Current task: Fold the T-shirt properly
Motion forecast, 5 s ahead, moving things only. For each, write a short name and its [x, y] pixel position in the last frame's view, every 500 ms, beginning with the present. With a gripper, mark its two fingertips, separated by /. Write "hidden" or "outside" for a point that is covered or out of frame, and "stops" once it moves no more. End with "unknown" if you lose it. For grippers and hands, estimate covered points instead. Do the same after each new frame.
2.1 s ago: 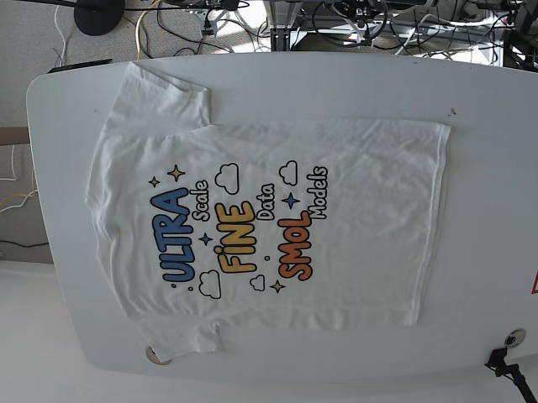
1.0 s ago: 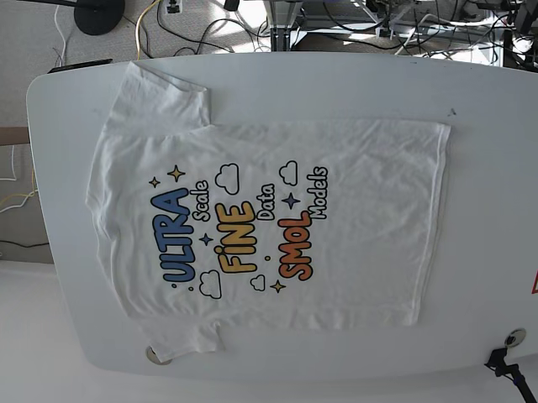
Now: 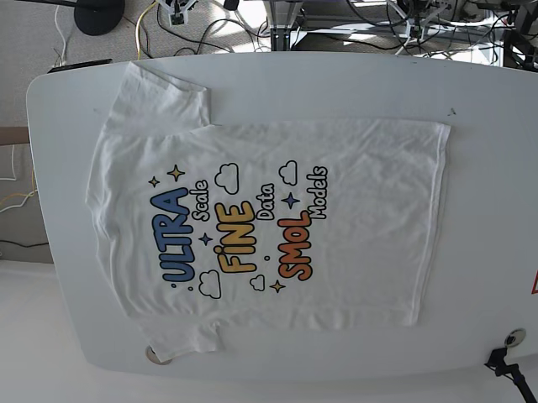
robot's left gripper: [408, 24]/[408, 24] [414, 6]/[402, 3] outside [435, 13]/[409, 6] [469, 82]/[443, 79] [464, 126]/[440, 125] [475, 124]/[452, 126] [474, 125]/[451, 126] [476, 126]/[453, 127] [474, 134]/[444, 133] [474, 133]/[447, 136]
robot's right gripper: [185, 8]/[185, 8] outside outside outside/[157, 3] [176, 65]/[143, 67] [137, 104]/[112, 97] [123, 96]/[108, 84] [141, 91]/[126, 79] [144, 93]/[141, 90] stops

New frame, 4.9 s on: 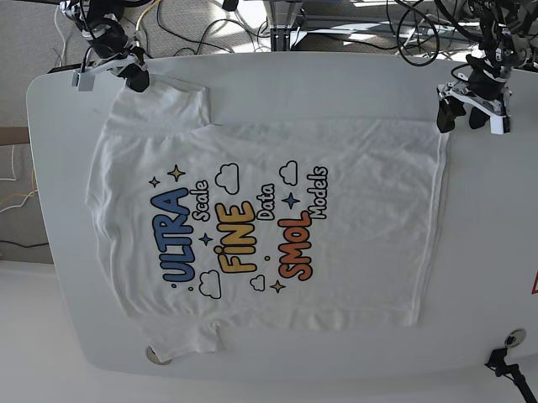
white printed T-shirt: [255, 217] [255, 217] [255, 217] [256, 216] [260, 216] [265, 215] [269, 215] [272, 221] stops
robot's left gripper: [475, 132]/[448, 135] [450, 138]/[423, 138] [440, 147]/[437, 147] [437, 126]/[436, 126] [448, 101]/[448, 101] [447, 168]/[446, 168] [455, 210]/[454, 210] [452, 217]/[451, 217] [469, 236]/[433, 239] [494, 226]/[450, 221] [485, 182]/[441, 173]
robot's right gripper: [142, 94]/[141, 94] [142, 94]/[141, 94] [142, 93]/[141, 93] [142, 84]/[141, 83] [145, 80]/[145, 80] [140, 156]/[140, 156] [131, 200]/[131, 200] [142, 220]/[142, 220] [148, 243]/[127, 228] [123, 191]/[88, 189] [127, 147]/[97, 149]

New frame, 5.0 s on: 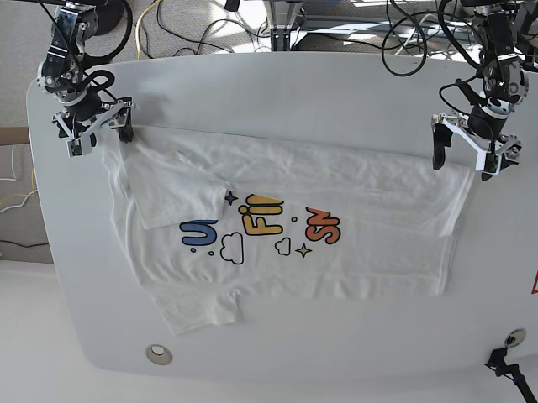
white printed T-shirt: [272, 222] [269, 220] [267, 219] [272, 220] [275, 188] [276, 150] [274, 143] stops
robot's left gripper: [485, 182]/[441, 173] [488, 195]/[444, 186] [473, 187]/[432, 180] [465, 178]/[440, 175] [451, 146]/[446, 144] [453, 87]/[447, 86] [476, 97]/[436, 82] [514, 203]/[470, 194] [486, 217]/[450, 217] [468, 213]/[441, 212] [456, 212]/[451, 212]
robot's right gripper: [127, 147]/[97, 149] [117, 148]/[115, 148] [120, 149]/[118, 149] [121, 148]/[119, 148] [119, 116]/[117, 116] [113, 82]/[111, 83] [120, 93]/[92, 97] [114, 165]/[83, 169] [125, 188]/[97, 190] [125, 190]/[97, 192] [131, 230]/[104, 229]

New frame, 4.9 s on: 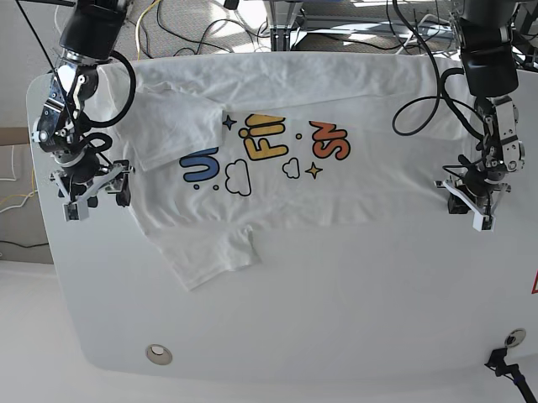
white printed T-shirt: [275, 143] [275, 143] [275, 143] [275, 143] [275, 142] [279, 139] [285, 130] [289, 117] [289, 109] [290, 102] [290, 102]
robot's left gripper: [456, 213]/[451, 212] [453, 209]/[452, 209] [453, 207]/[452, 207] [453, 207]/[452, 207] [448, 205]/[447, 204] [460, 212]/[459, 211] [482, 203]/[481, 203] [476, 174]/[475, 174] [476, 154]/[475, 153] [484, 140]/[458, 126] [490, 186]/[448, 165]
robot's right gripper: [125, 214]/[98, 214] [160, 276]/[135, 272] [176, 266]/[152, 260] [197, 268]/[182, 264] [187, 265]/[186, 265] [182, 238]/[181, 238] [158, 204]/[157, 205] [157, 173]/[156, 173] [142, 156]/[141, 156] [154, 147]/[130, 154] [144, 195]/[117, 202]

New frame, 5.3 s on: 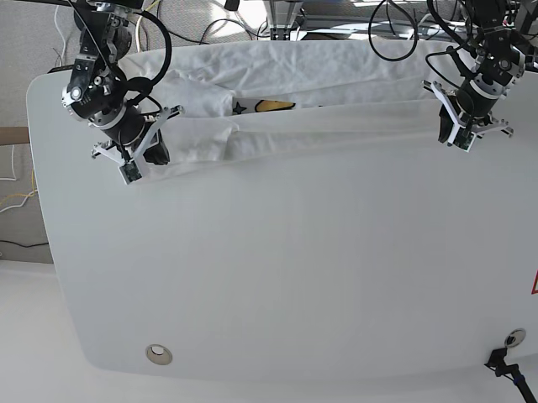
white printed T-shirt: [290, 102] [293, 106] [281, 151] [281, 151] [279, 151] [274, 153] [270, 155] [247, 156] stops
robot's left gripper: [446, 147]/[440, 144] [430, 125]/[430, 125] [416, 165]/[415, 165] [477, 185]/[437, 173] [481, 154]/[446, 151] [446, 159]/[413, 152] [427, 162]/[426, 161] [310, 167]/[309, 166] [295, 176]/[270, 156] [319, 196]/[295, 165] [328, 166]/[328, 165]
robot's right gripper: [167, 164]/[166, 164] [174, 146]/[173, 146] [156, 186]/[156, 186] [155, 186]/[155, 186] [158, 186]/[157, 186] [158, 186]/[158, 186] [161, 186]/[161, 186] [162, 186]/[162, 186] [163, 186]/[162, 186] [169, 186]/[168, 186] [173, 187]/[172, 187]

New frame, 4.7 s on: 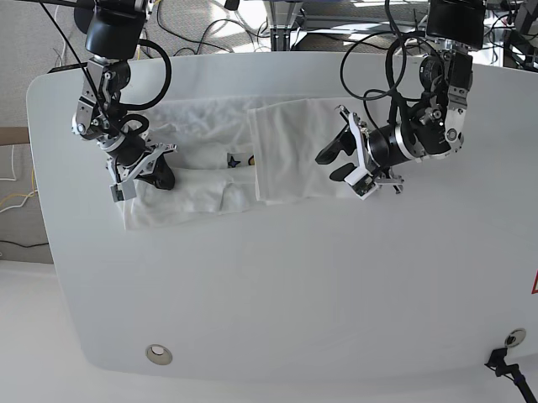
white printed T-shirt: [244, 156] [243, 155] [241, 155] [247, 156] [254, 157] [267, 158] [289, 157] [311, 156] [314, 155] stops
robot's left gripper: [333, 181]/[318, 162] [334, 156]/[333, 155] [342, 158]/[341, 157] [344, 156]/[343, 155] [344, 156]/[343, 155] [343, 156]/[343, 155] [343, 156]/[343, 155] [380, 176]/[380, 175] [450, 207]/[449, 206] [441, 195]/[440, 195] [442, 196]/[441, 195]
robot's right gripper: [169, 187]/[168, 187] [169, 195]/[169, 195] [117, 201]/[84, 196] [146, 173]/[120, 166] [170, 178]/[168, 177] [232, 191]/[229, 192] [310, 181]/[308, 182] [356, 170]/[330, 188] [291, 206]/[262, 221] [234, 187]/[216, 194] [327, 153]/[327, 154]

